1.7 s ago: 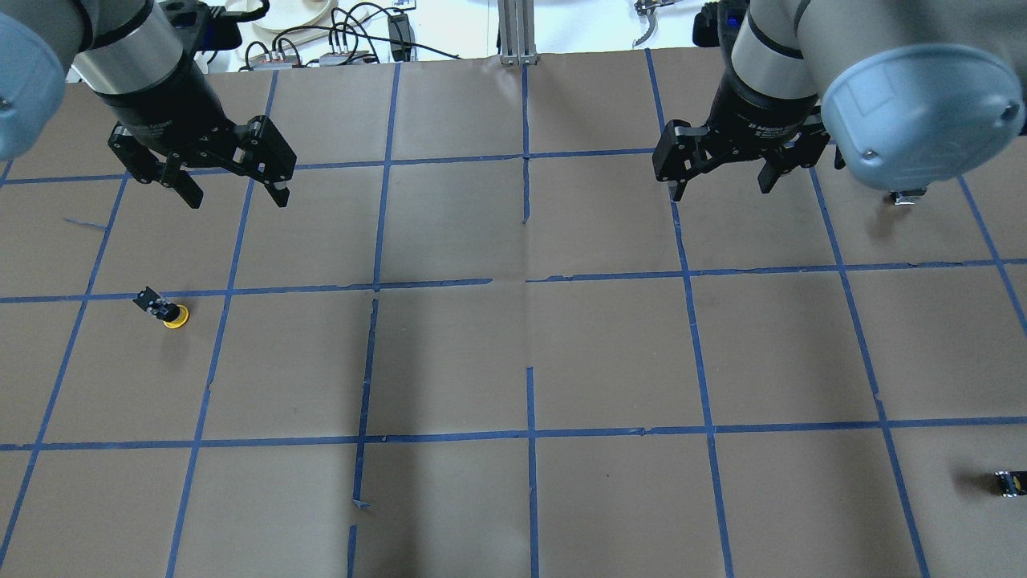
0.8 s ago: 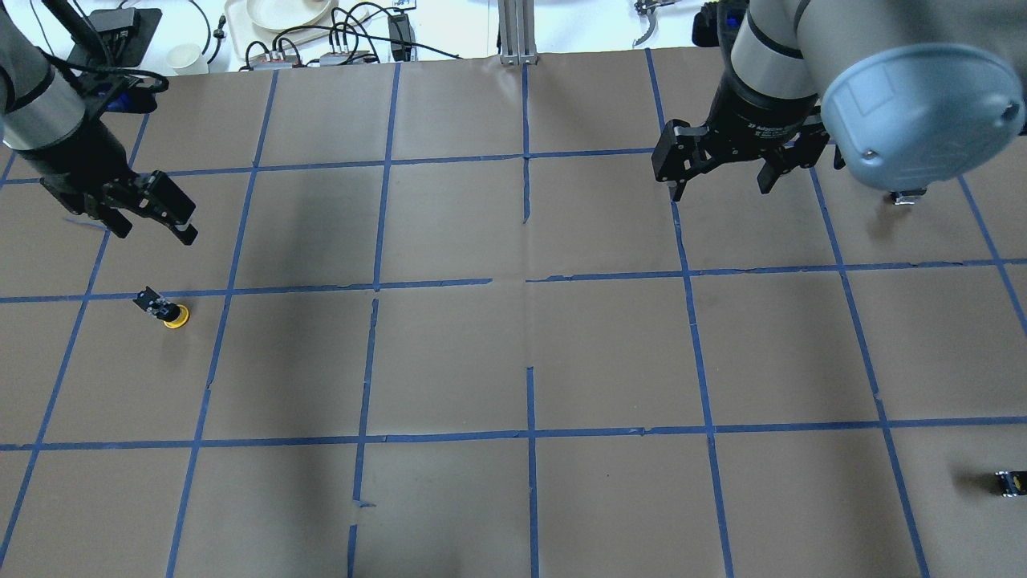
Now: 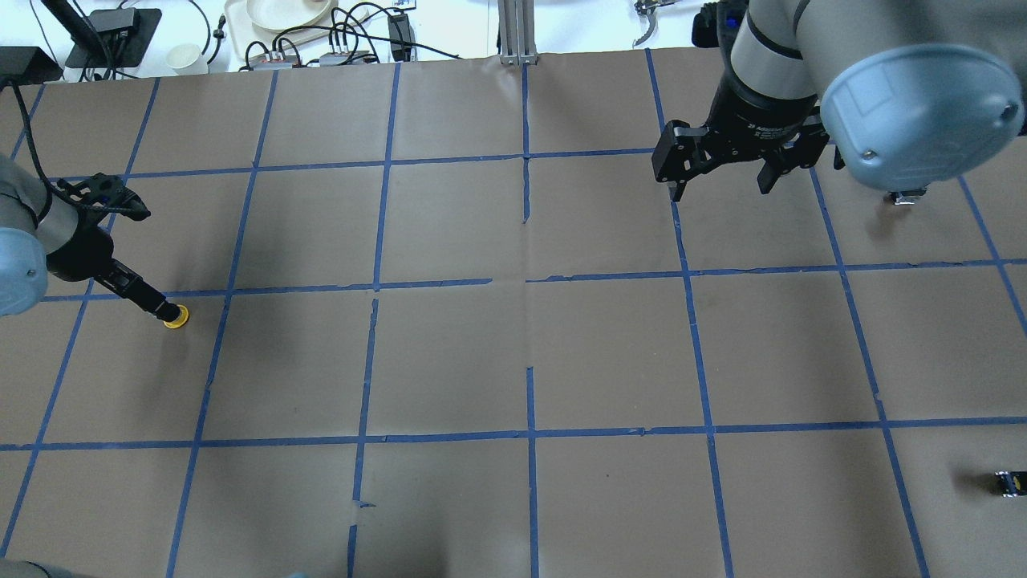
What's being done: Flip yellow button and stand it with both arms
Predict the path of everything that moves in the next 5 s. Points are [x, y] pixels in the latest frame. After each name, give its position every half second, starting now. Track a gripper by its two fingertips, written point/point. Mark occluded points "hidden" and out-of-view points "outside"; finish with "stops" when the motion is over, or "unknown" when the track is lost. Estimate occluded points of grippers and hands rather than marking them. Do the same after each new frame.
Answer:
yellow push button: [162, 308] [162, 308] [162, 307] [162, 295] [200, 282] [313, 254] [445, 181] [489, 145] [511, 113] [512, 105] [512, 102]
robot's left gripper: [121, 284]/[163, 309] [134, 285]/[168, 313] [147, 296]/[170, 314] [143, 285]/[160, 297] [189, 271]/[208, 273] [315, 241]/[336, 232] [434, 188]/[450, 163] [484, 144]/[491, 106] [499, 120]/[501, 81] stops
robot's right gripper: [678, 194]/[760, 188] [678, 194]/[760, 187] [678, 194]/[760, 187] [679, 194]/[760, 187] [681, 191]/[763, 184] [702, 202]/[783, 199] [727, 194]/[798, 222] [671, 153]/[713, 221] [594, 81]/[609, 182] [559, 73]/[575, 181] [551, 51]/[559, 160]

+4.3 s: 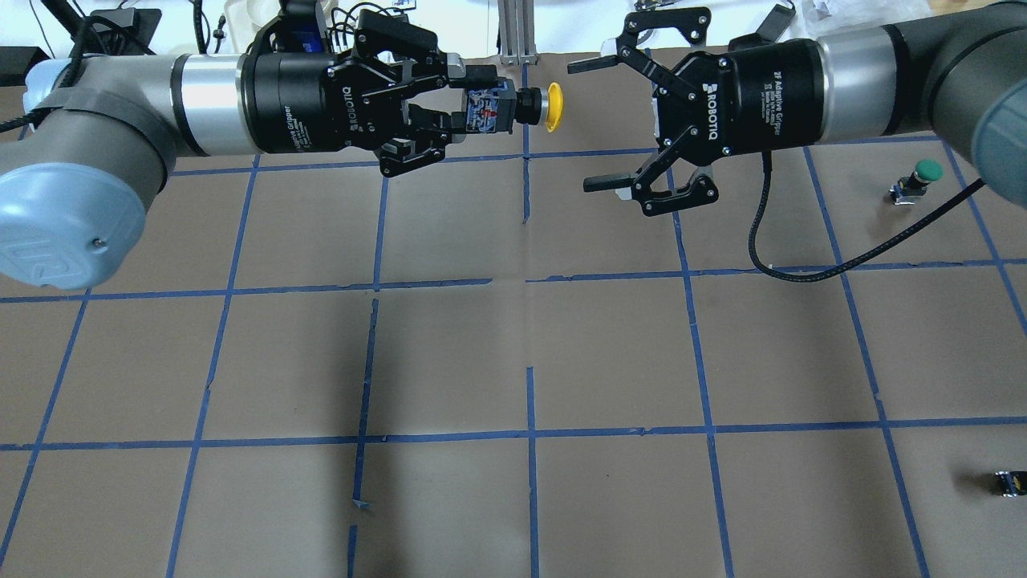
yellow push button: [512, 106] [512, 103] [512, 101] [510, 100] [515, 105] [532, 114] [550, 123] [584, 157] [658, 239] [793, 285] [857, 289]
robot's left gripper: [500, 117]/[501, 78] [500, 117]/[501, 77] [500, 109]/[501, 68] [499, 108]/[499, 67] [495, 107]/[496, 66] [490, 114]/[490, 49] [450, 146]/[463, 73] [399, 179]/[430, 123] [339, 221]/[388, 184] [286, 221]/[352, 203] [256, 201]/[333, 193]
robot's right gripper: [565, 74]/[580, 181] [552, 65]/[565, 173] [546, 47]/[552, 155] [525, 54]/[534, 155] [515, 79]/[519, 127] [515, 75]/[520, 123] [540, 75]/[548, 121] [599, 164]/[621, 191] [676, 252]/[702, 255] [786, 278]/[804, 263] [895, 296]/[899, 272]

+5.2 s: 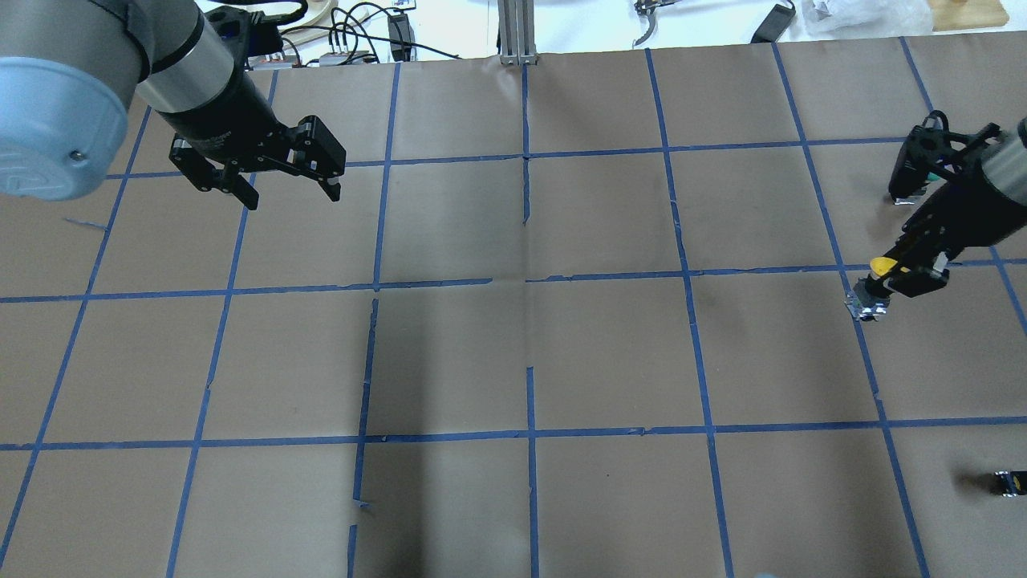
yellow push button: [873, 291] [971, 313] [990, 312] [977, 319] [974, 330] stops
robot's left gripper: [252, 196]/[330, 191] [231, 210]/[313, 209] [214, 216]/[300, 217] [208, 212]/[294, 215] [201, 207]/[286, 215] [204, 198]/[286, 200] [206, 190]/[287, 185] stops
robot's right gripper: [923, 305]/[923, 279] [985, 320]/[970, 291] [1004, 319]/[979, 297] [993, 324]/[966, 305] [991, 340]/[965, 320] outside/[975, 283] outside/[988, 212] [987, 193]/[921, 138] [899, 163]/[861, 99] [764, 150]/[785, 89] [684, 142]/[760, 110]

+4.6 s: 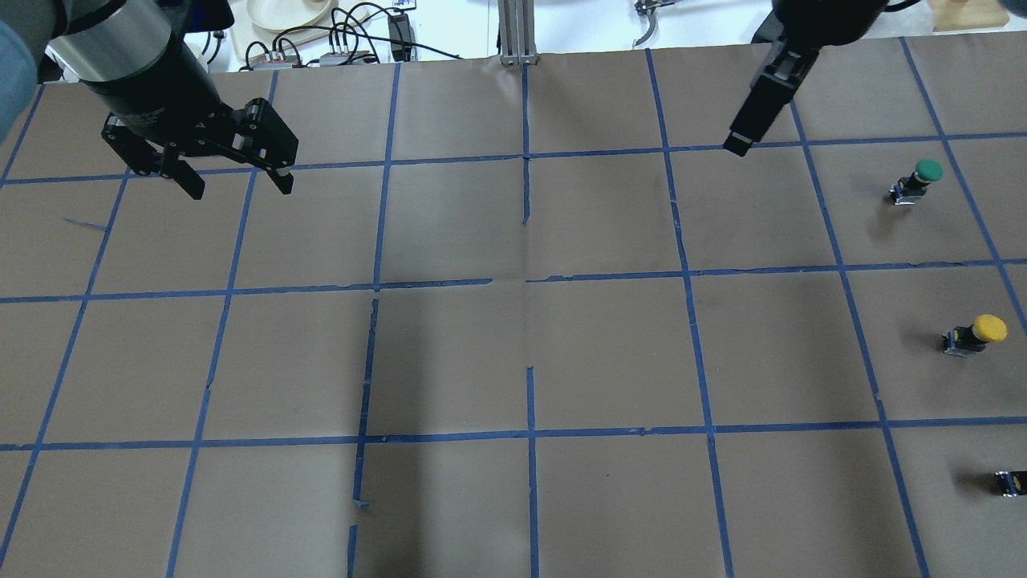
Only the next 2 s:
robot's right gripper: [737, 149]/[772, 92] [681, 138]/[765, 116] [695, 154]/[790, 148] [704, 161]/[801, 158] [703, 165]/[799, 162]

